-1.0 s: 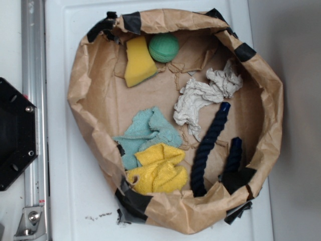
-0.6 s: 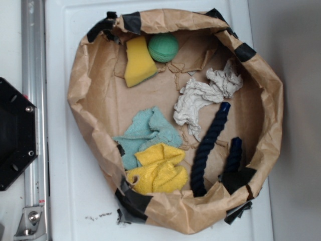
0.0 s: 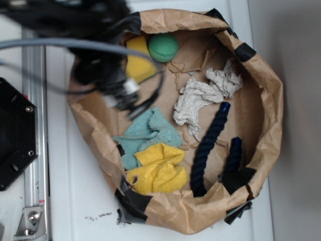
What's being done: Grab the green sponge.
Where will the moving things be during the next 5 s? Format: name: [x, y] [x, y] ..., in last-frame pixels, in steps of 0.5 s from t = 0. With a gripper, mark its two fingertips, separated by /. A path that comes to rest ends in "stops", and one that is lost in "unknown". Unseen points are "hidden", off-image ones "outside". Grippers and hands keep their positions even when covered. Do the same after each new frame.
yellow and green sponge: [139, 61] [139, 61] hidden [139, 61] [139, 61] [139, 61] [140, 62] [141, 63] [141, 63] [144, 51] hidden
robot's right gripper: [82, 31]/[117, 79] [143, 51]/[186, 78] [118, 77]/[164, 94] [127, 57]/[166, 78] [132, 57]/[173, 76] [131, 49]/[170, 70] [126, 58]/[162, 83] [132, 62]/[167, 89] [133, 63]/[167, 89] [121, 32]/[155, 48] [133, 29]/[155, 39]

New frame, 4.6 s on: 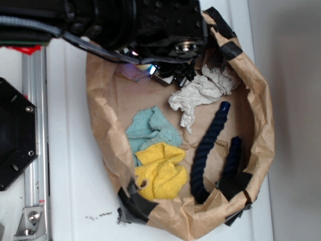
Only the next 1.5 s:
robot's right gripper: [124, 31]/[155, 45] [134, 29]/[154, 39] [139, 44]/[156, 55] [182, 68]/[192, 85]

